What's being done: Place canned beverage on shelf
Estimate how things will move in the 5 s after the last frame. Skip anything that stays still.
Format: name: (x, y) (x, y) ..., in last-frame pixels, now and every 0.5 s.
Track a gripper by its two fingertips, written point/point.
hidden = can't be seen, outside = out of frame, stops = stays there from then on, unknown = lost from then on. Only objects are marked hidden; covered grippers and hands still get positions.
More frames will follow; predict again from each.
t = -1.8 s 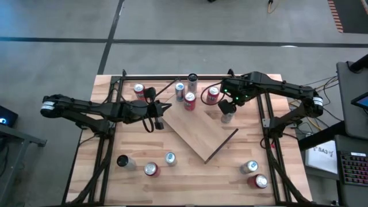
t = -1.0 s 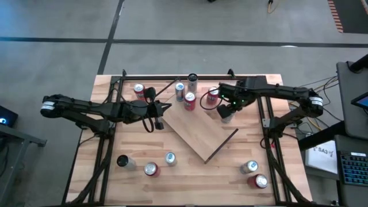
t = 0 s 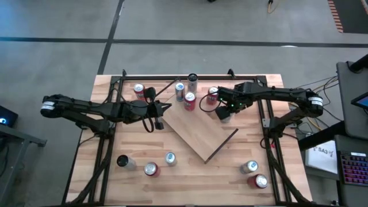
silver can with black lid: (228, 113) (223, 108) (213, 102) hidden hidden hidden hidden hidden hidden hidden hidden
robot's right gripper: (225, 114)/(233, 110) (222, 110)/(230, 106) (216, 100)/(223, 96) (210, 112)/(216, 106) (212, 120)/(215, 112) (208, 117)/(212, 109) (208, 119)/(212, 110) stops

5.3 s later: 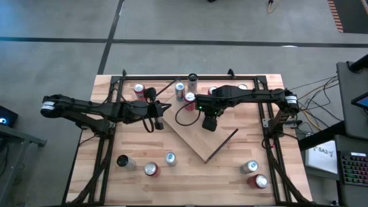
robot's left gripper: (171, 105)/(171, 105) (171, 105)/(171, 105) (171, 105)/(171, 105) (171, 105)/(171, 105) (171, 105)/(171, 105) (171, 105)/(171, 105) (171, 105)/(171, 105) (172, 106)/(172, 106) (174, 107)/(174, 107) (180, 110)/(180, 110) (183, 111)/(183, 111)
robot's right gripper: (209, 120)/(212, 111) (208, 120)/(212, 110) (209, 120)/(213, 110) (208, 120)/(213, 109) (207, 120)/(214, 108) (206, 116)/(213, 104) (202, 105)/(209, 92) (206, 109)/(212, 98) (216, 111)/(219, 105) (220, 113)/(220, 113) (218, 116)/(218, 116)

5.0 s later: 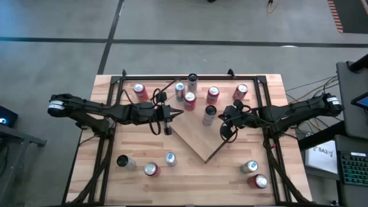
robot's right gripper: (218, 116)/(218, 116) (216, 117)/(216, 117) (215, 118)/(215, 118) (215, 120)/(215, 120) (211, 120)/(211, 120) (211, 119)/(211, 119) (209, 119)/(209, 119) stops

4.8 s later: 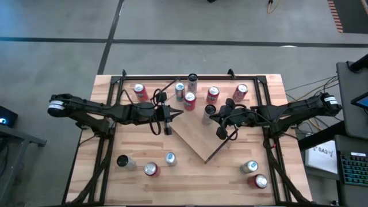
robot's left gripper: (183, 112)/(183, 112) (183, 113)/(183, 113) (180, 113)/(180, 113) (167, 114)/(167, 114) (157, 116)/(157, 116) (157, 129)/(157, 129) (161, 138)/(161, 138) (161, 143)/(161, 143) (161, 146)/(161, 147) (159, 150)/(159, 153) (156, 153)/(156, 155)
robot's right gripper: (209, 117)/(209, 117) (207, 116)/(207, 116) (208, 114)/(208, 114) (211, 117)/(211, 117) (215, 121)/(215, 121) (217, 130)/(217, 130) (221, 143)/(221, 143) (224, 149)/(224, 149) (219, 152)/(219, 152) (207, 159)/(207, 159) (188, 156)/(188, 156)

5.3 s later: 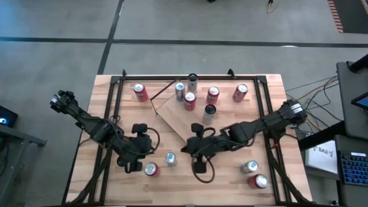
slim silver can with blue tab: (171, 159) (171, 159) (171, 159) (171, 159) (171, 159) (171, 159) (171, 159) (171, 159) (171, 159) (168, 157) (163, 146)
robot's left gripper: (154, 150)/(154, 152) (152, 147)/(152, 150) (153, 145)/(153, 147) (155, 139)/(154, 142) (155, 139)/(154, 142) (155, 139)/(154, 142) (155, 139)/(154, 142) (155, 140)/(154, 142) (156, 134)/(156, 137) (154, 134)/(154, 136) (149, 136)/(149, 138)
robot's right gripper: (181, 151)/(181, 151) (177, 151)/(177, 151) (176, 153)/(176, 153) (174, 154)/(174, 153) (174, 160)/(173, 148) (171, 163)/(170, 148) (169, 164)/(168, 149) (169, 164)/(168, 151) (169, 162)/(168, 153) (166, 161)/(165, 151) (159, 151)/(159, 141)

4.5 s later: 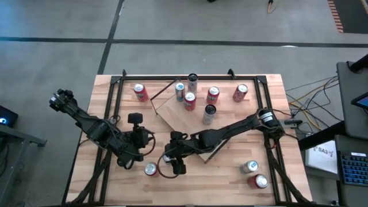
slim silver can with blue tab: (168, 157) (163, 146) (161, 132) (162, 118) (165, 109) (168, 104) hidden hidden hidden hidden hidden
robot's left gripper: (154, 134)/(154, 136) (149, 136)/(149, 138) stops
robot's right gripper: (166, 161)/(165, 151) (159, 151)/(159, 141) (157, 130)/(160, 122) (158, 115)/(162, 108) (162, 106)/(167, 99) (165, 102)/(171, 96) (167, 99)/(173, 93) (169, 98)/(175, 93) stops

